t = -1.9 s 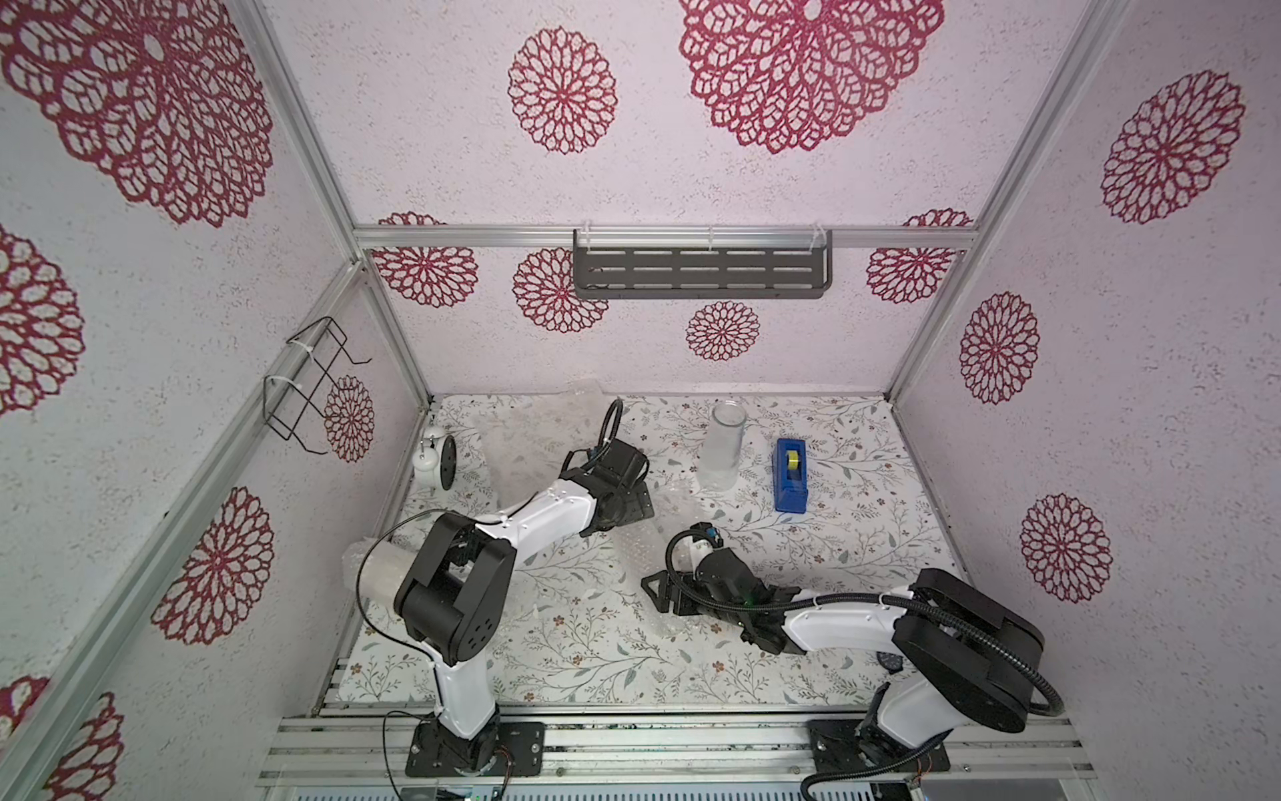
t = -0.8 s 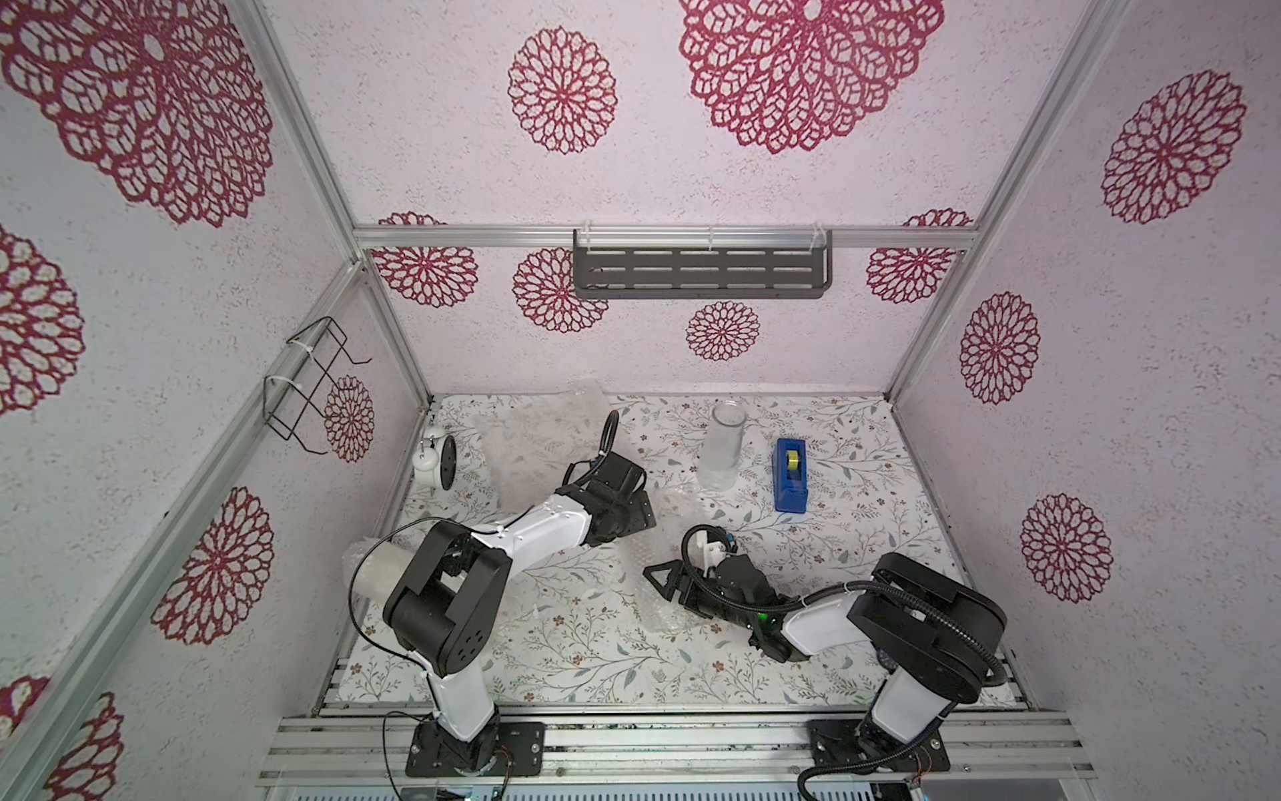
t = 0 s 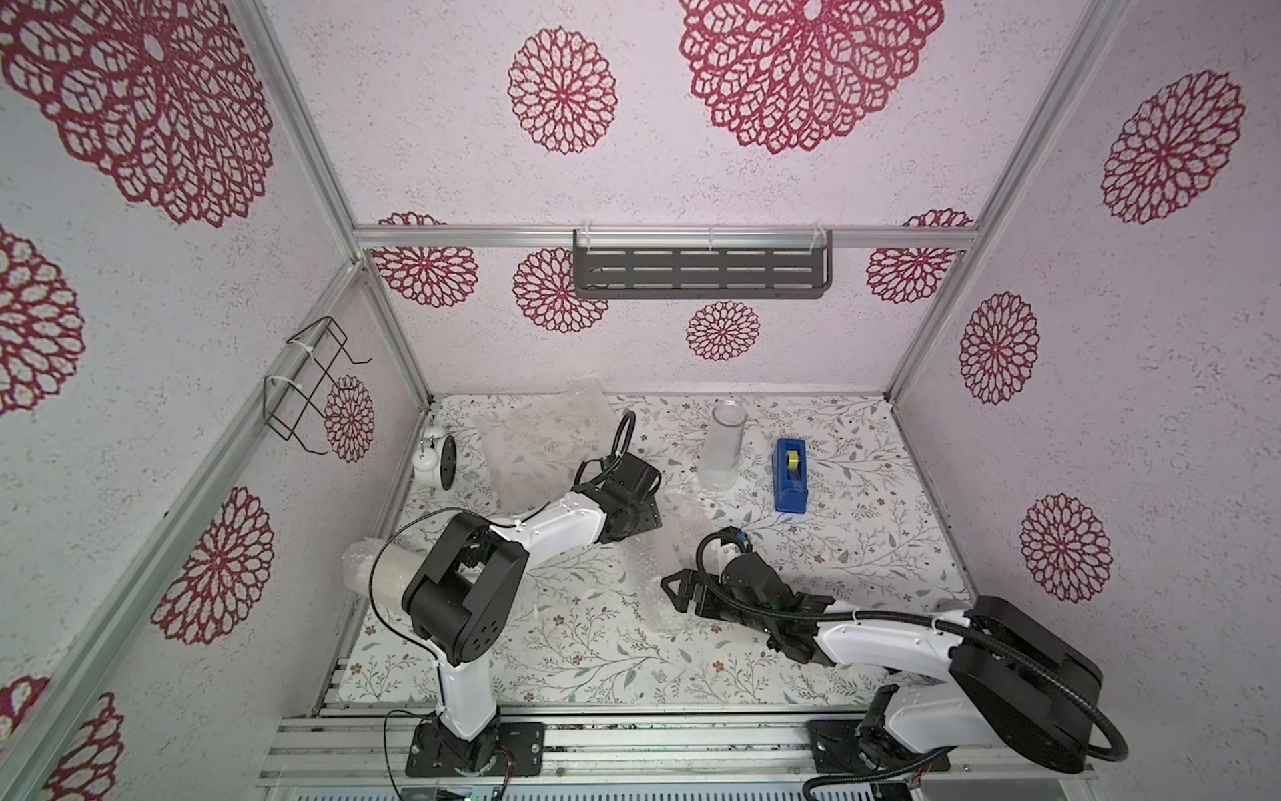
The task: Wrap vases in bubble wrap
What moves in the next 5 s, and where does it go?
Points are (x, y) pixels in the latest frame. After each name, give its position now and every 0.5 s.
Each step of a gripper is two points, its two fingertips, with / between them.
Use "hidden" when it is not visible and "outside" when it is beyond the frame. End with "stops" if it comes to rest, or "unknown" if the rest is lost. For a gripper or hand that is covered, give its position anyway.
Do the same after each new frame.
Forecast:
robot's right gripper: (663, 584)/(700, 591) (643, 567)/(689, 558) (635, 580)/(678, 567) (644, 576)/(682, 570) (640, 566)/(669, 569) (639, 564)/(666, 572) (636, 568)/(679, 566) (624, 571)/(671, 557) (634, 572)/(672, 567) stops

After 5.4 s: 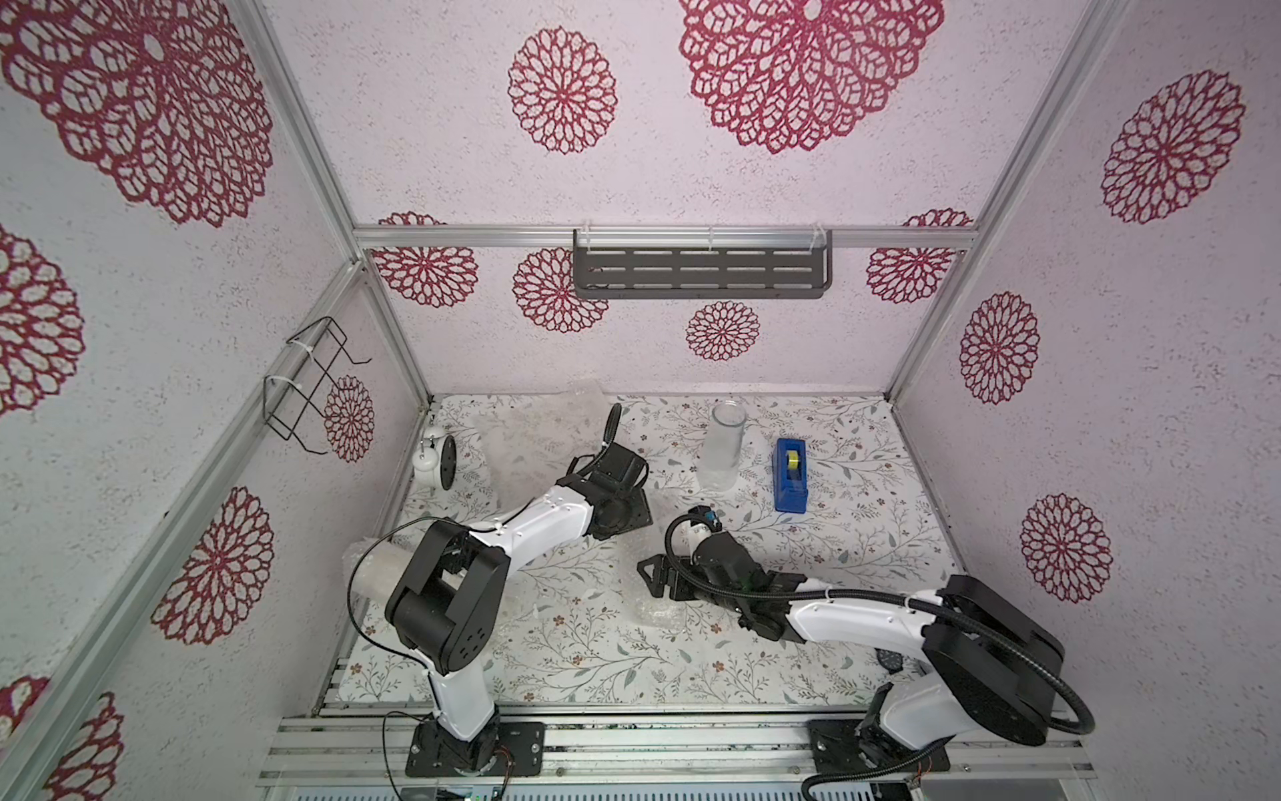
robot's left gripper: (616, 523)/(644, 513) (617, 521)/(645, 512) (617, 521)/(645, 512) (618, 521)/(645, 512) (618, 522)/(646, 513) (613, 527)/(646, 517) (602, 514)/(640, 495) (608, 498)/(643, 478) (609, 500)/(630, 488) stops
robot's right gripper: (640, 565)/(678, 566) (700, 522)/(722, 530) (677, 503)/(690, 510) (670, 502)/(675, 505) (666, 503)/(667, 504) (653, 502)/(654, 502) (643, 499)/(644, 499) (633, 498)/(634, 498) (632, 499)/(633, 499) (649, 495)/(660, 495) (673, 524)/(688, 527)

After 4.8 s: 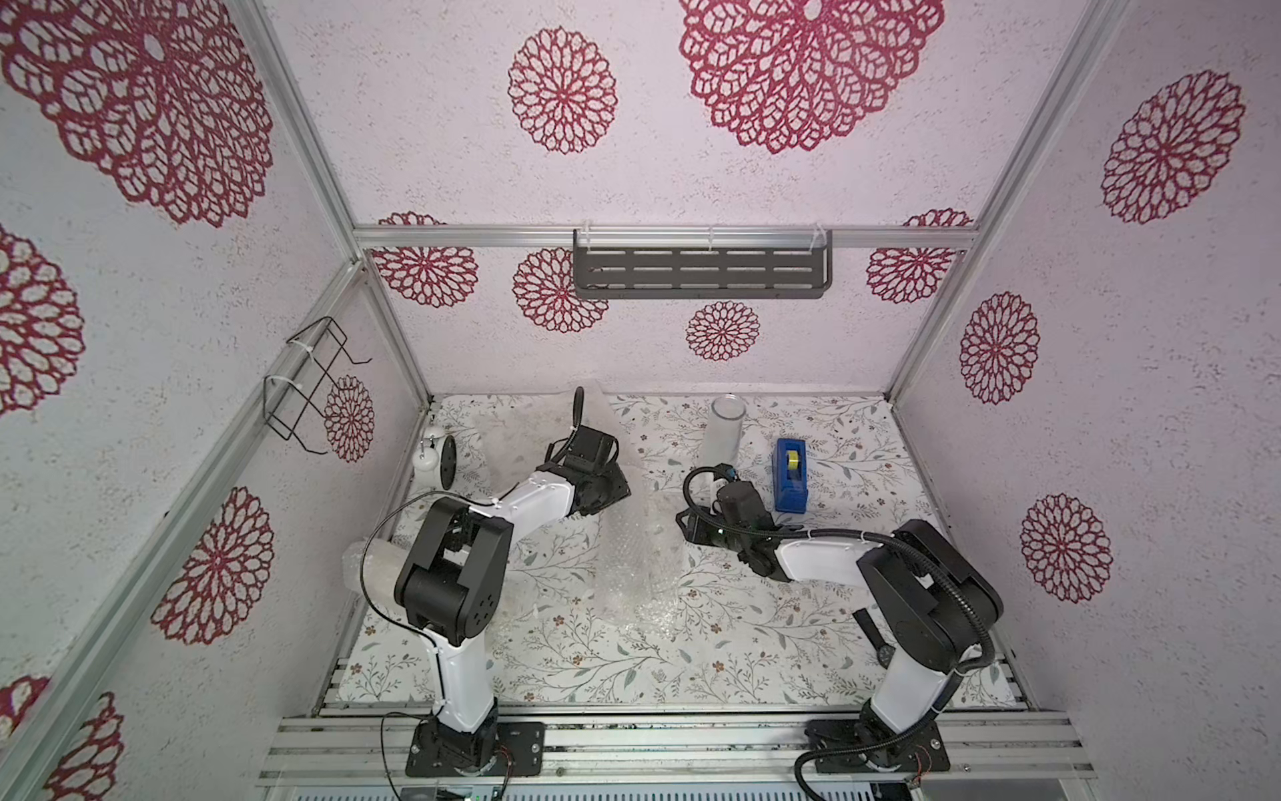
robot's right gripper: (677, 517)/(692, 520) (675, 523)/(678, 523) (643, 504)/(644, 504) (628, 505)/(634, 506) (623, 505)/(632, 506) (623, 505)/(626, 505) (621, 504)/(625, 505) (619, 506)/(630, 506) (640, 512)/(645, 512) (630, 511)/(631, 511) (626, 509)/(627, 509)

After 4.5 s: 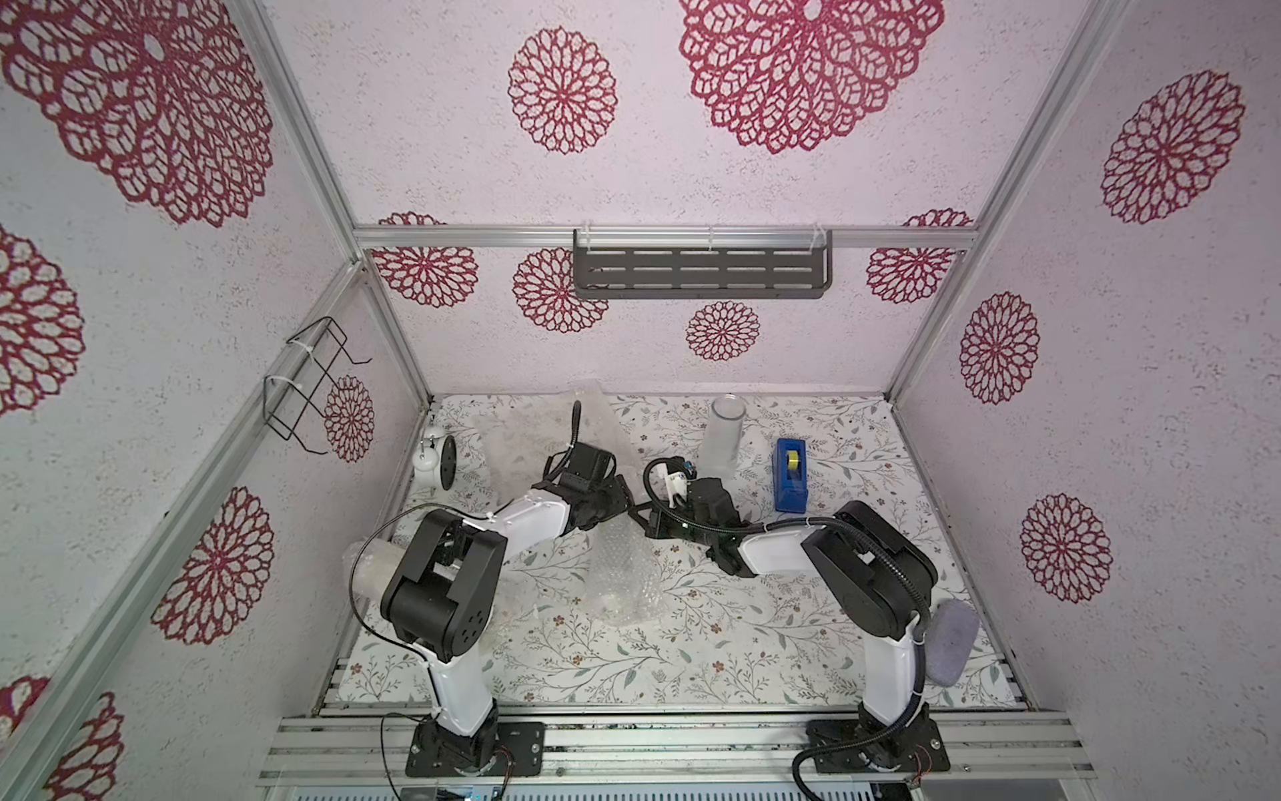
robot's right gripper: (629, 511)/(630, 511) (626, 509)/(627, 509) (626, 509)/(627, 509) (623, 505)/(630, 505) (644, 506)/(654, 507) (633, 507)/(649, 508) (632, 508)/(648, 508) (632, 506)/(651, 507) (637, 516)/(659, 515) (632, 540)/(643, 538) (625, 557)/(645, 549)

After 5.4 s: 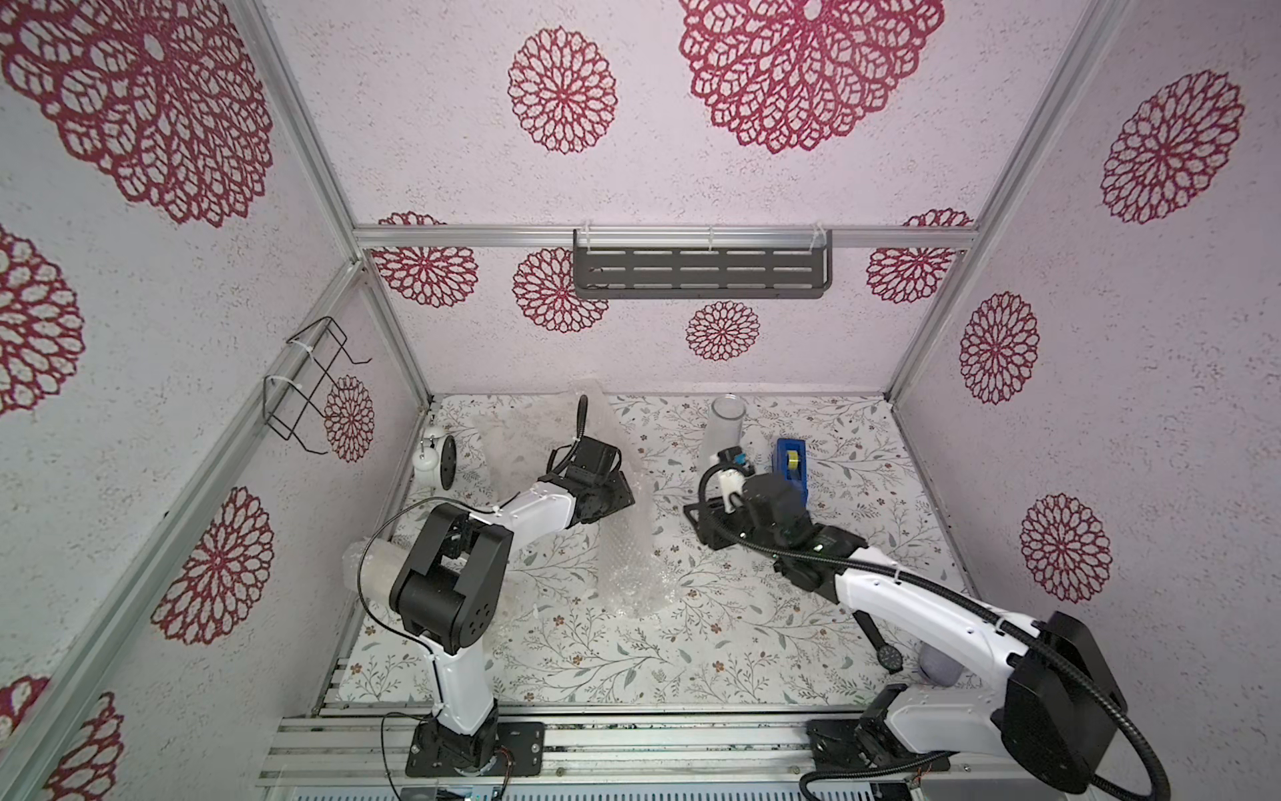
robot's right gripper: (685, 509)/(710, 503) (799, 479)/(816, 486) (802, 477)/(812, 483) (796, 473)/(803, 479) (793, 474)/(796, 477) (793, 476)/(794, 476) (796, 473)/(796, 474) (803, 468)/(804, 469) (809, 508)/(810, 509) (797, 529)/(798, 530) (778, 521)/(779, 522)

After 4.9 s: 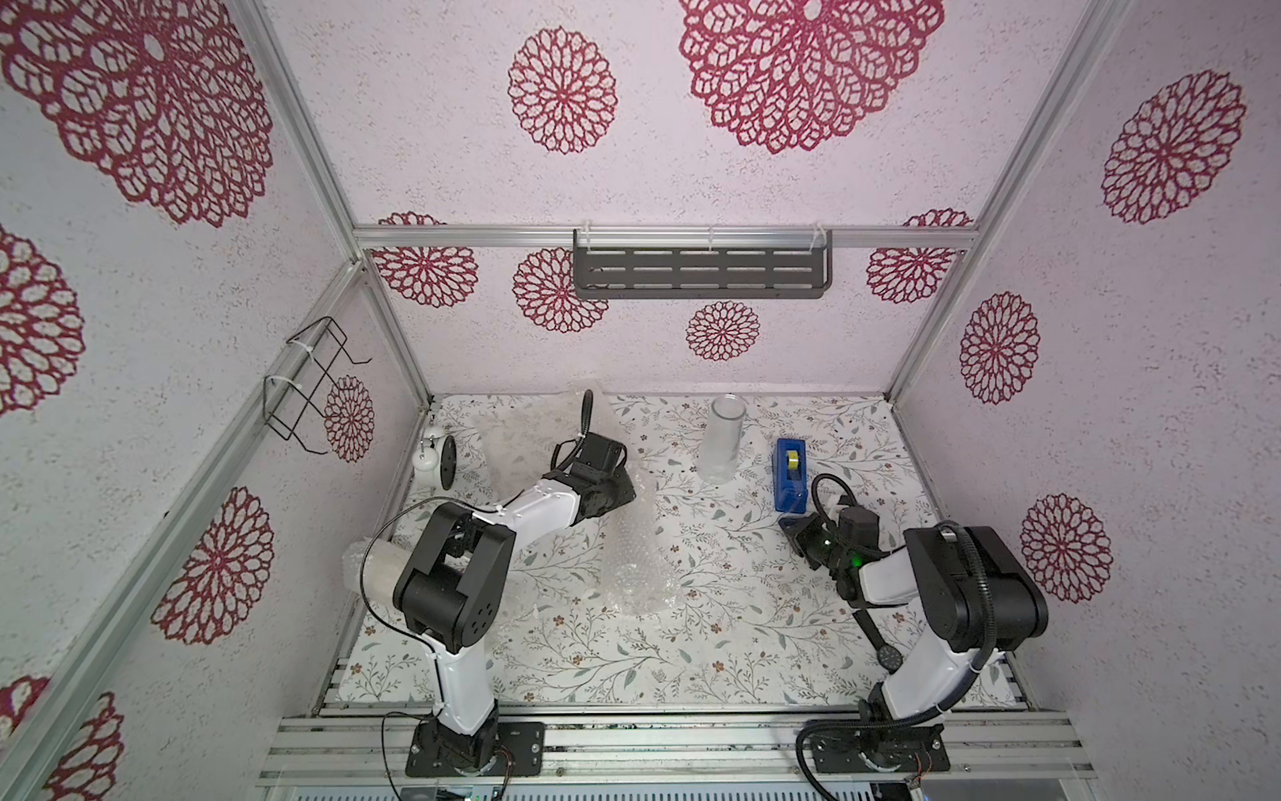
robot's left gripper: (615, 496)/(629, 490) (615, 496)/(629, 490) (615, 496)/(629, 490) (621, 493)/(636, 488) (637, 490)/(652, 487) (648, 491)/(662, 489) stops
robot's right gripper: (780, 522)/(781, 523) (779, 522)/(780, 523) (762, 530)/(763, 531) (690, 510)/(691, 510) (676, 542)/(677, 541) (664, 543)/(665, 542) (647, 542)/(648, 541) (654, 546)/(655, 545) (664, 547)/(665, 546) (660, 540)/(662, 538) (652, 544)/(666, 531)

